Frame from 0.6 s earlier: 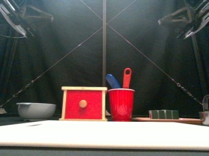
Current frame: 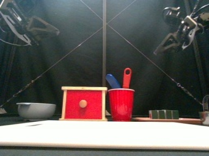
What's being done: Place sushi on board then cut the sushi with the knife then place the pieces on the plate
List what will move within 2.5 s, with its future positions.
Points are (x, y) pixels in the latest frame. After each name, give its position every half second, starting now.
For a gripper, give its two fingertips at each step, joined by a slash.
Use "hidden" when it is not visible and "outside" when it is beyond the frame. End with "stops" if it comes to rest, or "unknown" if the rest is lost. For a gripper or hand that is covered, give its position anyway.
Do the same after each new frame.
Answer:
robot's left gripper: (52, 28)/(52, 28) (55, 30)/(55, 30) (56, 31)/(56, 31) stops
robot's right gripper: (157, 44)/(157, 44) (157, 67)/(156, 70) (164, 87)/(163, 89) (164, 100)/(161, 101) (165, 110)/(163, 109) (165, 112)/(163, 112)

